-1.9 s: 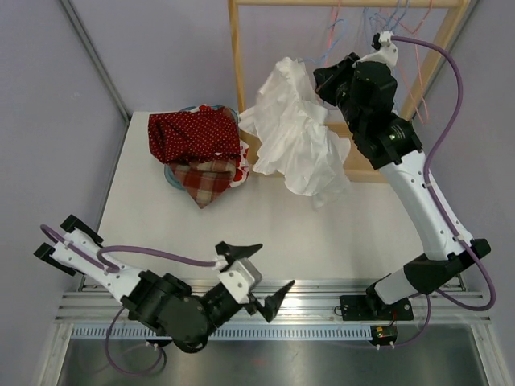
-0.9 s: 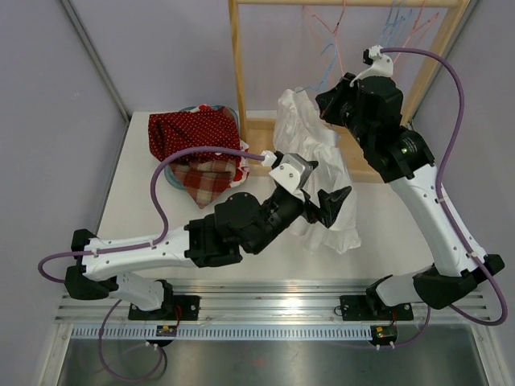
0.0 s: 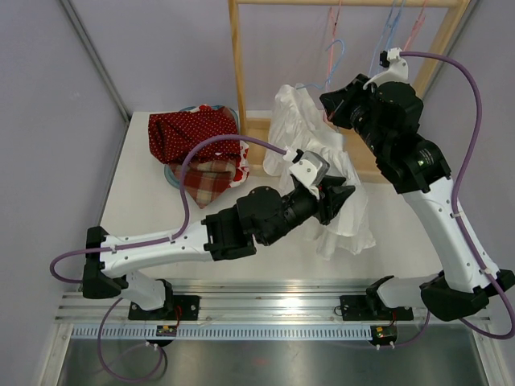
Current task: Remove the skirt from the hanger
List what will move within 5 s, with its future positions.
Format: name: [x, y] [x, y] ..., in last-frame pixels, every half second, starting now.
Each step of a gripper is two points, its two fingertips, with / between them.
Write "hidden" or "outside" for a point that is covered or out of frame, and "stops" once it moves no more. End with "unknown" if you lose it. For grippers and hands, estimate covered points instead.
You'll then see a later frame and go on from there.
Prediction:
white ruffled skirt: [317, 169] [323, 175] [313, 155] [308, 163] [320, 199] [337, 231] [341, 234] [341, 235] [338, 230] [280, 206] [315, 262]
blue wire hanger: [325, 100] [328, 105] [331, 91] [315, 104] [322, 146] [336, 176] [339, 179] [340, 178] [344, 177] [380, 117] [350, 94]
robot's left gripper: [347, 181]/[355, 188] [357, 193]/[357, 193] [349, 300]/[349, 300] [298, 248]/[311, 264] [225, 145]/[259, 159] [231, 142]/[257, 167] [257, 167]/[257, 167] [245, 176]/[245, 176] [229, 162]/[229, 162] [206, 149]/[206, 149] [258, 204]/[258, 204]
robot's right gripper: [324, 97]/[324, 97] [328, 101]/[328, 101] [331, 82]/[331, 82] [311, 90]/[311, 90] [312, 136]/[312, 136] [346, 171]/[346, 171] [344, 173]/[344, 173] [353, 162]/[353, 162] [362, 164]/[362, 164] [395, 162]/[395, 162] [355, 112]/[355, 112]

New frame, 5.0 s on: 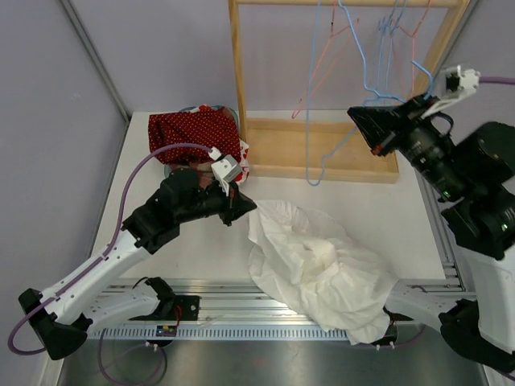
white ruffled skirt: [319, 267] [296, 265] [296, 265] [296, 265] [296, 265] [296, 265] [296, 265] [296, 265] [295, 264] [244, 196] [195, 126]
blue wire hanger: [348, 92] [298, 87] [290, 83] [296, 106] [303, 74] [307, 55] [307, 51] [305, 50] [304, 53] [312, 56] [319, 58]
robot's left gripper: [256, 204]/[256, 204] [235, 196]/[235, 196] [234, 197]/[234, 197] [235, 199]/[235, 199] [236, 200]/[236, 201] [236, 201]/[236, 201] [235, 203]/[235, 203] [235, 203]/[235, 203] [233, 198]/[233, 198] [199, 107]/[199, 107] [148, 0]/[148, 0]
robot's right gripper: [350, 107]/[350, 107] [305, 100]/[305, 100] [300, 88]/[300, 88] [299, 112]/[299, 112] [304, 61]/[304, 61] [307, 43]/[307, 43] [307, 37]/[307, 37] [310, 36]/[310, 36] [292, 43]/[315, 54] [304, 71]/[328, 82] [320, 122]/[340, 123]

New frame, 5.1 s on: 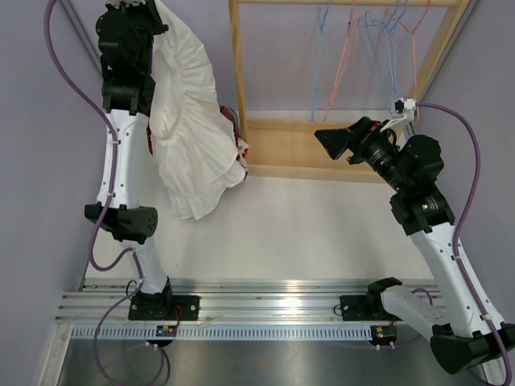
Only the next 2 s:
white ruffled skirt: [193, 121] [204, 153] [200, 161] stops
robot's left gripper: outside [163, 58]/[189, 48] [141, 83]/[176, 74] [151, 196]/[182, 194] [151, 207]/[182, 203]
robot's right gripper: [318, 132]/[337, 133] [325, 151]/[344, 147] [341, 175]/[362, 166] [376, 215]/[399, 205] [368, 215]/[391, 209]

